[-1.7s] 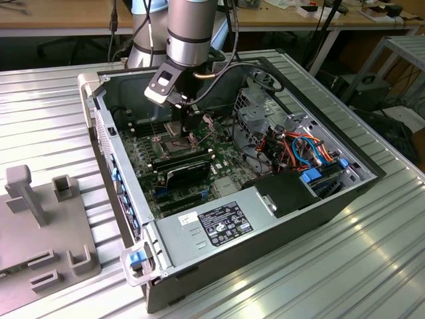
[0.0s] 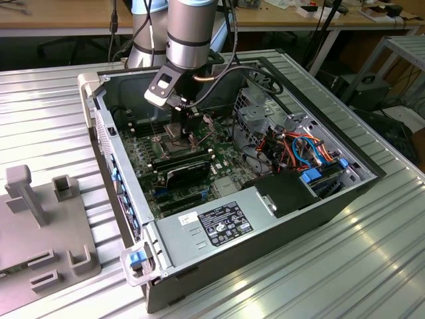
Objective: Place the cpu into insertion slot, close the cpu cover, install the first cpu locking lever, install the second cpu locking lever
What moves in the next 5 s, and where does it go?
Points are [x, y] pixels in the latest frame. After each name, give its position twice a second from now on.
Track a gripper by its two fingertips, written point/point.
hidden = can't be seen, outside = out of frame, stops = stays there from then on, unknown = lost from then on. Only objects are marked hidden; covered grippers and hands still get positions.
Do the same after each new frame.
gripper: [185, 135]/[177, 122] [185, 136]/[177, 123] [184, 137]/[176, 124] [184, 139]/[176, 126] [183, 140]/[175, 127] [183, 141]/[175, 128] stops

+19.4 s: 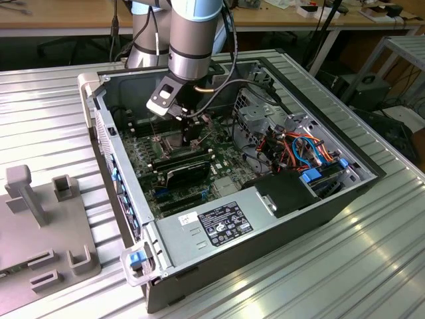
gripper: [186, 143]/[177, 128] [183, 141]/[177, 131] [180, 134]/[180, 133] [180, 134]/[180, 133] [180, 134]/[180, 133] [180, 134]/[180, 133] [180, 129]/[180, 129] [184, 127]/[184, 127] [192, 126]/[192, 126] [195, 123]/[195, 123] [199, 121]/[199, 121]

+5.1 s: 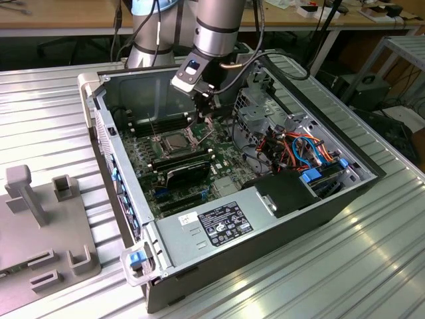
gripper: [200, 120]/[200, 120] [204, 118]/[204, 118] [209, 116]/[209, 116] [214, 115]/[214, 115] [218, 114]/[218, 114] [217, 118]/[217, 118] [216, 120]/[216, 120] [214, 120]/[214, 120] [213, 120]/[213, 120] stops

